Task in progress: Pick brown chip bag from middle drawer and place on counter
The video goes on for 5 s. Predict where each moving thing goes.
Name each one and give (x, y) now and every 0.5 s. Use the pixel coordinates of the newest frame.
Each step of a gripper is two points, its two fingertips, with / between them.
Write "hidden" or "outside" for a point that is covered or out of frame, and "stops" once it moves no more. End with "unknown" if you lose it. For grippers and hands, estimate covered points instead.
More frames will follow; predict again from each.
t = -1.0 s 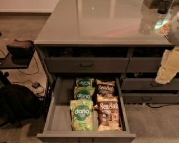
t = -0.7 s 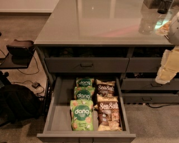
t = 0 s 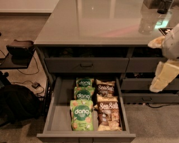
robot gripper: (153, 90)/(149, 45) (133, 101)/(129, 62) (120, 106)/(117, 73) (118, 107)/(117, 79) (120, 106)/(121, 83) (117, 109)/(119, 85) (115, 111)/(117, 87) (113, 113)/(115, 89) (112, 115)/(114, 92) (111, 119)/(112, 96) (109, 120)/(109, 97)

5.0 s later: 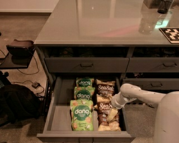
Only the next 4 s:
brown Sea Salt chip bag: (109, 113) (108, 114) (108, 114) (109, 116) (109, 117) (115, 110) (121, 103) (122, 92) (122, 81)
robot gripper: (109, 120)/(109, 97) (108, 119)/(108, 98) (108, 117)/(108, 100) (107, 115)/(108, 104) (107, 113)/(108, 106) (114, 105)/(115, 99) (121, 97)/(121, 92) (122, 86)/(123, 81) (121, 74)/(124, 68)

